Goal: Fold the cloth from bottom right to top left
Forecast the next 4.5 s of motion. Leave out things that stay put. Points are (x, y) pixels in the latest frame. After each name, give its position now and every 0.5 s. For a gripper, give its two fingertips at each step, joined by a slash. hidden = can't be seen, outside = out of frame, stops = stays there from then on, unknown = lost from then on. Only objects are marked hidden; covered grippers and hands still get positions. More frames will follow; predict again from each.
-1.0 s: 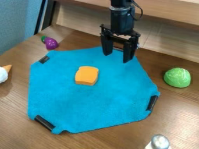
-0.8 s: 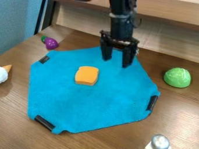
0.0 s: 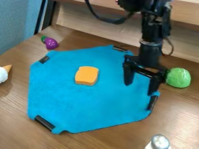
blue cloth: (90, 90) (90, 90) (90, 90) (93, 90) (95, 91) (91, 90) (85, 88) (81, 85) (78, 84) (77, 86)
toy bread slice: (87, 76) (87, 76) (87, 76) (89, 77) (95, 78) hidden hidden hidden hidden hidden
black robot gripper: (128, 85)/(150, 95) (138, 94)/(163, 105) (141, 104)/(164, 115) (148, 106)/(158, 111) (152, 100)/(157, 101) (133, 84)/(137, 85) (99, 70)/(104, 69) (75, 59)/(80, 57) (65, 58)/(70, 57) (67, 64)/(72, 66)

